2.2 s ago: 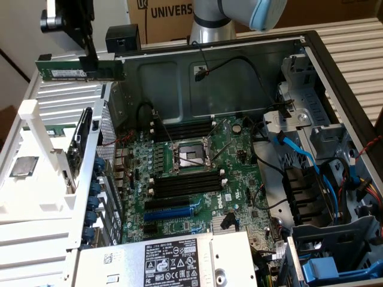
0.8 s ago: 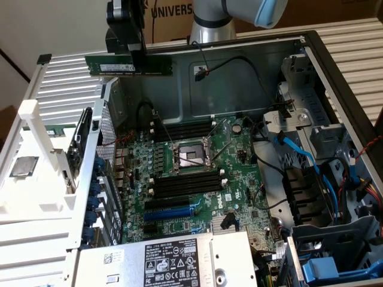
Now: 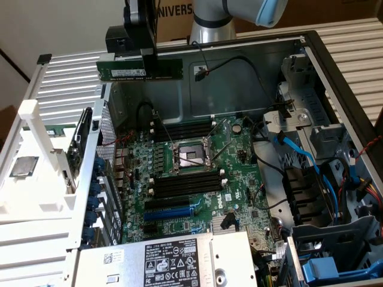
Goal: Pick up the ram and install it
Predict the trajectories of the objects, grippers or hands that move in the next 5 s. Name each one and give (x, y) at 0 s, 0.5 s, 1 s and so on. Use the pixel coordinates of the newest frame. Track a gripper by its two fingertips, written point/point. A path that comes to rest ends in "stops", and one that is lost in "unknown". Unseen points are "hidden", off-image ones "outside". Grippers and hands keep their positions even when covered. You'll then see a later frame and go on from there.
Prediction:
green RAM stick: (140, 70) (150, 78) (159, 83) (170, 86) (180, 88) (185, 91) (185, 92) (184, 93) (184, 96) (184, 99) (183, 102)
black robot gripper: (151, 71)/(151, 67) (162, 78)/(162, 74) (170, 83)/(171, 79) (181, 86)/(182, 83) (191, 88)/(191, 85) (196, 91)/(196, 87) (196, 92)/(196, 88) (196, 93)/(196, 90) (195, 96)/(195, 93) (195, 99)/(195, 96) (195, 102)/(195, 99)

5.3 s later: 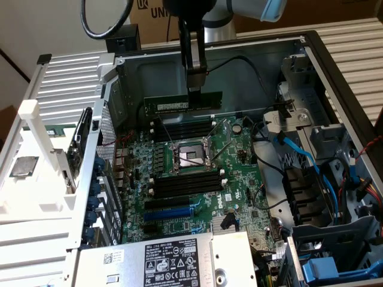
green RAM stick: (183, 103) (184, 111) (184, 118) (184, 126) (185, 133) (185, 140) (186, 147) (186, 153) (187, 158) (187, 160) (187, 162)
black robot gripper: (194, 104)/(194, 100) (195, 112)/(195, 108) (196, 119)/(196, 116) (196, 127)/(196, 123) (197, 135)/(197, 131) (197, 141)/(197, 137) (198, 147)/(198, 144) (198, 154)/(198, 150) (198, 159)/(198, 155) (198, 161)/(198, 157) (198, 163)/(198, 159)

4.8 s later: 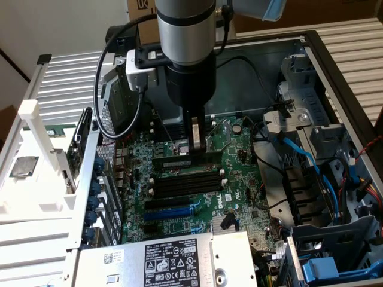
green RAM stick: (187, 161) (188, 163) (187, 163) (186, 164) (187, 167) (188, 170) (188, 172) (187, 174) stops
black robot gripper: (198, 162)/(198, 158) (198, 164)/(198, 160) (198, 164)/(198, 160) (197, 164)/(197, 161) (197, 168)/(197, 164) (197, 171)/(197, 167) (197, 173)/(197, 170) (197, 175)/(197, 171) stops

